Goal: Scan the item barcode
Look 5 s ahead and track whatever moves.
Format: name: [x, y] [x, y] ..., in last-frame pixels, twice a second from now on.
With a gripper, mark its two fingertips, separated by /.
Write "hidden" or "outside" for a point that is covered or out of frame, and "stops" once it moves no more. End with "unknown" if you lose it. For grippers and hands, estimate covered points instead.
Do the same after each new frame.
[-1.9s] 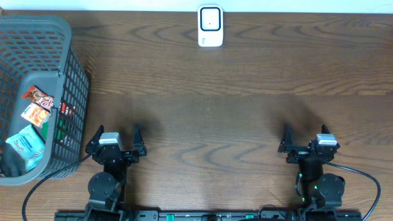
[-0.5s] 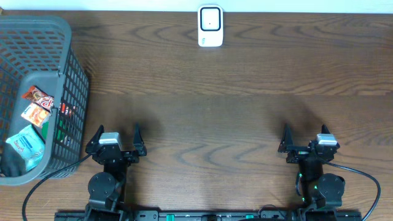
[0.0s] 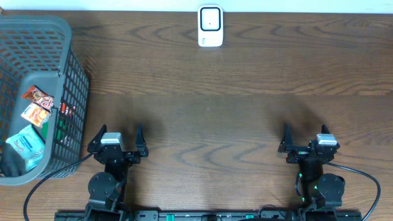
small jar with green lid: [56, 131] [56, 131] hidden hidden [56, 131] [56, 131] [56, 131] [56, 131] [54, 131] [53, 131] [42, 120]
robot's left gripper: [107, 126]/[140, 126] [123, 126]/[154, 133] [123, 102]/[157, 111] [78, 86]/[117, 78] [4, 117]/[28, 82] [6, 127]/[26, 94] [29, 134]/[48, 107] [48, 149]/[65, 123] [58, 154]/[73, 132] [58, 151]/[70, 133] [41, 139]/[53, 120]

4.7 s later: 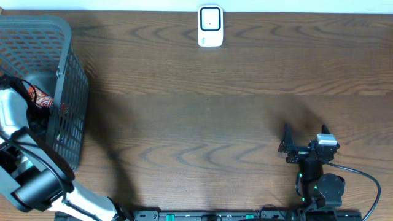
small jar with green lid: [52, 129] [35, 114] [19, 100] [72, 82] hidden hidden hidden [185, 111] stops
robot's left gripper: [54, 146]/[66, 129] [24, 131]/[37, 109] [18, 115]/[33, 91] [101, 96]/[118, 83] [164, 107]/[182, 95] [183, 123]/[194, 109] [182, 128]/[197, 107] [169, 102]/[185, 74] [57, 88]/[79, 56] outside/[14, 91] [13, 127]/[34, 100]

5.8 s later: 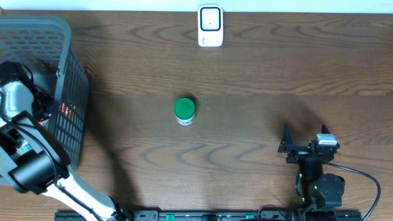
small orange packet: [36, 115] [36, 115] [37, 115] [37, 115] [33, 110] hidden hidden hidden hidden hidden [222, 103]
robot's left gripper: [28, 132]/[48, 111] [30, 129]/[46, 111] [34, 126]/[47, 109] [38, 122]/[46, 112] [20, 117]/[29, 104] [14, 99]/[23, 82] [149, 73]/[160, 62] [214, 96]/[223, 86] [218, 116]/[224, 103] [224, 111]/[240, 89] [208, 70]/[236, 52]

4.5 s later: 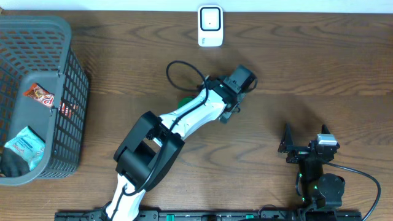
teal wipes pack: [26, 147] [26, 147] [26, 147] [26, 147] [26, 147] [26, 147] [26, 147] [26, 147] [26, 147] [26, 147] [35, 139]
robot's left gripper: [224, 111]/[240, 89] [208, 70]/[236, 52] [35, 88]/[65, 57] outside/[20, 107] [10, 149]/[37, 125] [19, 151]/[45, 131] [21, 151]/[47, 133] [20, 152]/[45, 134] [20, 156]/[41, 140] [30, 158]/[31, 157] [30, 125]/[31, 124]

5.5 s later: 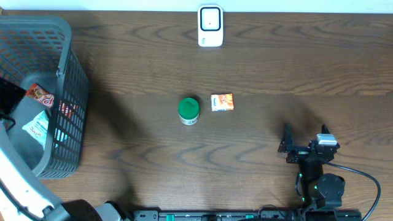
teal wipes pack: [44, 130] [44, 130] [44, 130] [31, 125] [23, 114] [45, 78] [158, 72] [240, 101] [252, 121] stops
robot's left gripper: outside/[15, 94] [28, 144]/[50, 120] [38, 147]/[59, 125] [47, 143]/[53, 137] [2, 113]/[9, 104] [45, 85]/[53, 79] [161, 76]/[170, 75] [240, 103]/[248, 105] [243, 118]/[262, 126] [232, 89]/[260, 100] [103, 60]/[146, 60]

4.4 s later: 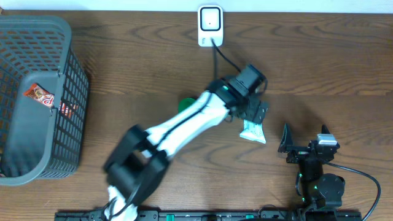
red candy bar: [50, 101] [50, 101] [50, 101] [50, 101] [50, 101] [50, 101] [50, 101] [50, 101] [45, 111] [53, 110] [84, 85]
robot's left gripper: [235, 101]/[262, 112] [144, 56]/[183, 62] outside/[35, 88] [11, 126]/[34, 95] [38, 127]/[57, 102] [40, 112]/[58, 88] [47, 113]/[63, 90] [55, 112]/[64, 99] [59, 121]/[60, 119] [37, 119]/[39, 117] [21, 97]/[22, 95]

